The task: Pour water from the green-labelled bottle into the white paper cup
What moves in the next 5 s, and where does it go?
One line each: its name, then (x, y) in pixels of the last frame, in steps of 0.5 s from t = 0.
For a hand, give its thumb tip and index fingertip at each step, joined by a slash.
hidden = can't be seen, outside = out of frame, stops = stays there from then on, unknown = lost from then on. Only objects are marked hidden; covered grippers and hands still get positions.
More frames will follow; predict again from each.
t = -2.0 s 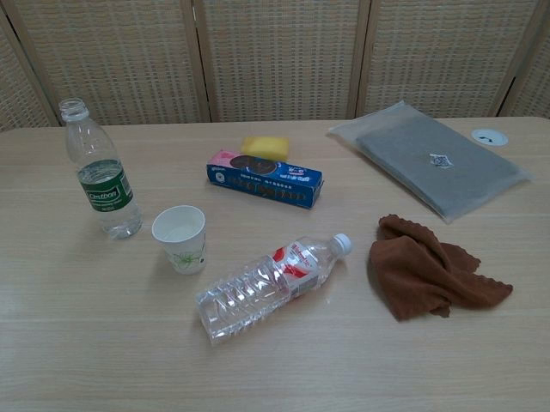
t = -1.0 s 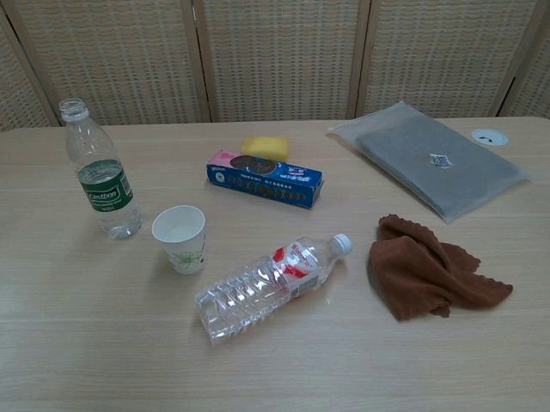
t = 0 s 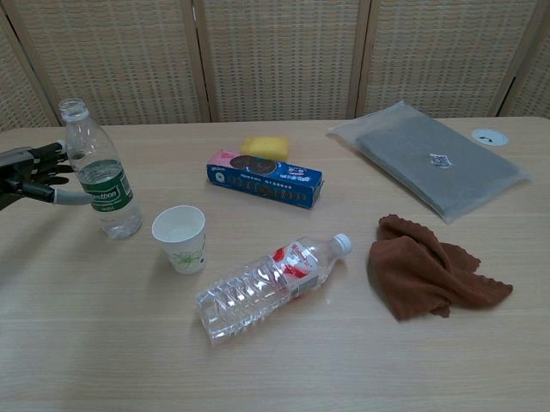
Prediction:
green-labelled water bottle: (101, 175) (102, 175) (103, 175) (91, 168) (66, 140) (38, 150) (51, 168) (70, 180) (89, 190) stops
five-fingered robot hand: (91, 198)/(79, 142) (119, 201)/(107, 151) (132, 196)/(119, 152) (119, 178)/(118, 161) (92, 161)/(98, 141) (51, 180)/(71, 151) (62, 198)/(81, 164) (74, 208)/(93, 164) (88, 217)/(108, 174) (87, 213)/(108, 170) (85, 213)/(109, 171)

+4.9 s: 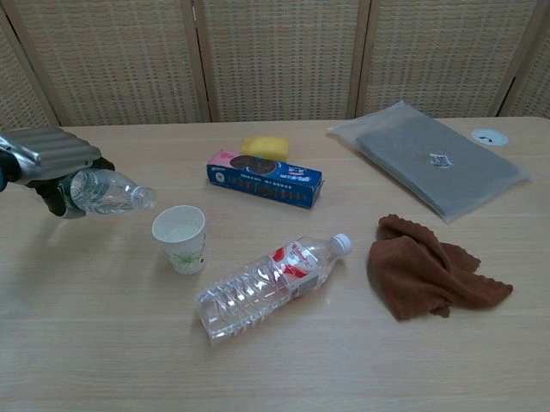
green-labelled water bottle: (92, 190) (93, 189) (94, 189) (92, 182) (88, 165) (92, 149) (98, 164) (100, 176) (101, 183) stops
five-fingered robot hand: (85, 214)/(108, 172) (85, 212)/(110, 170) (86, 212)/(111, 169) (90, 207)/(110, 164) (100, 193)/(113, 157) (116, 171)/(121, 153) (125, 178)/(128, 161) (126, 191)/(128, 162) (123, 203)/(120, 161) (102, 209)/(94, 151) (77, 208)/(73, 140)

